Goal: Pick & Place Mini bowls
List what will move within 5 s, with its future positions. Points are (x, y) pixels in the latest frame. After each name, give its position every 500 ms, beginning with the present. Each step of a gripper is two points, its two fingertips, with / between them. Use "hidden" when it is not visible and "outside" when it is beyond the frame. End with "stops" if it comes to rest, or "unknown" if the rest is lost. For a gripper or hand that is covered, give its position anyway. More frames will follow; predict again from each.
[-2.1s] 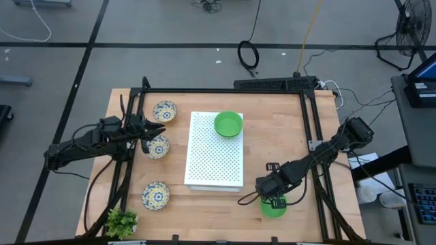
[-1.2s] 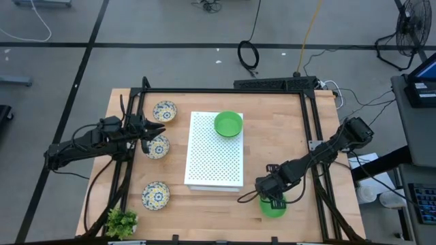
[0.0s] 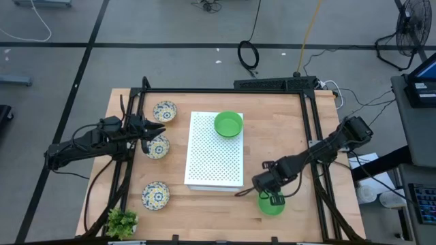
green bowl: (271, 203) (269, 193) (266, 181) (266, 176) (267, 170) (268, 166) (267, 166) (268, 162) (267, 158) (265, 155) (263, 151)
robot's right gripper: (267, 189)/(267, 189) (265, 177)/(265, 177) (265, 166)/(265, 166) (270, 158)/(270, 158) (270, 156)/(270, 156) (270, 153)/(270, 153) (268, 153)/(268, 153) (269, 149)/(269, 149) (268, 144)/(268, 144) (267, 141)/(267, 141) (267, 136)/(267, 136)

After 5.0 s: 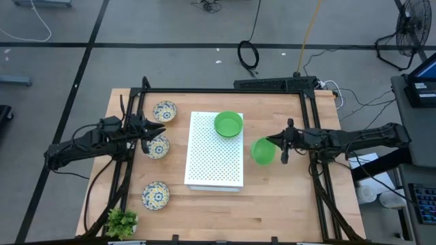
green bowl: (263, 151) (261, 146) (261, 145) (260, 143) (260, 142) (260, 142) (260, 142) (260, 141) (254, 135) (243, 124) (232, 114)
robot's right gripper: (267, 136)/(267, 136) (268, 130)/(268, 130) (272, 125)/(272, 124) (270, 125)/(270, 125) (270, 125)/(270, 125) (270, 125)/(270, 125) (270, 125)/(270, 125) (270, 125)/(270, 125) (274, 112)/(274, 112) (254, 103)/(254, 103) (233, 94)/(233, 94)

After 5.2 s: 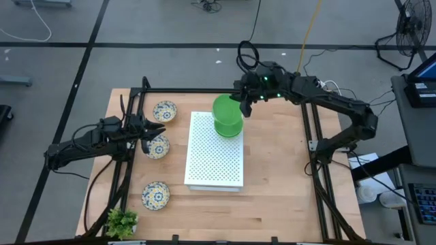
green bowl: (228, 110) (229, 116) (230, 121) stops
robot's right gripper: (231, 94)/(231, 94) (232, 101)/(232, 101) (233, 105)/(233, 105) (230, 109)/(231, 107) (229, 101)/(231, 94) (253, 151)/(251, 144) (265, 147)/(265, 141) (275, 143)/(275, 141) (274, 145)/(274, 144) stops

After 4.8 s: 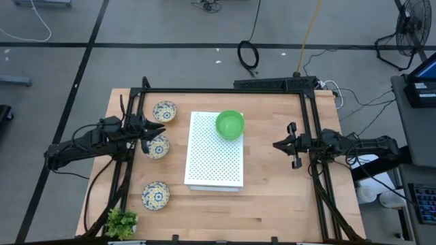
blue and yellow patterned bowl: (164, 112) (164, 112) (164, 112) (164, 112) (164, 112) (164, 112) (164, 110) (165, 109) (163, 110) (166, 117) (179, 134)
robot's left gripper: (165, 125)/(166, 128) (164, 121)/(165, 125) (156, 107)/(158, 111) (153, 97)/(157, 99) (150, 100)/(159, 103) (152, 109)/(159, 111) (153, 109)/(156, 110) (156, 107)/(156, 107) (152, 102)/(152, 102) (154, 108)/(154, 108) (174, 123)/(174, 123)

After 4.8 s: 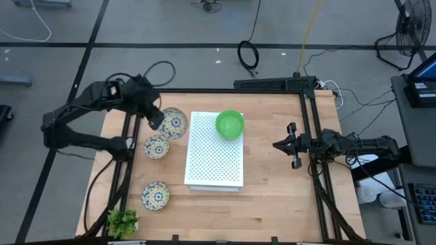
blue and yellow patterned bowl: (172, 123) (190, 151) (191, 169) (194, 169) (198, 167) (201, 162) (202, 158) stops
robot's left gripper: (164, 113)/(164, 113) (187, 137)/(187, 137) (190, 153)/(190, 153) (196, 153)/(196, 154) (200, 153)/(200, 153) (201, 144)/(201, 146) (201, 140)/(201, 147) (201, 135)/(201, 142) (199, 130)/(199, 137) (177, 132)/(178, 137) (166, 130)/(168, 135)

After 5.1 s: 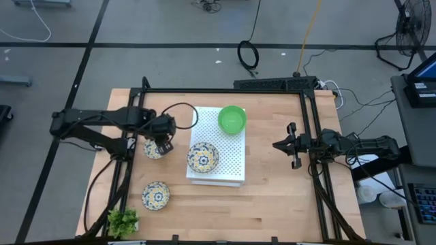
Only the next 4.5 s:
blue and yellow patterned bowl: (156, 146) (156, 146) (156, 146) (156, 146) (155, 148) (155, 148) (150, 151) (148, 151) hidden hidden
robot's left gripper: (164, 133)/(167, 137) (162, 144)/(166, 150) (165, 146)/(170, 153) (159, 152)/(165, 157) (159, 157)/(162, 162) (160, 155)/(162, 160) (153, 160)/(155, 163) stops

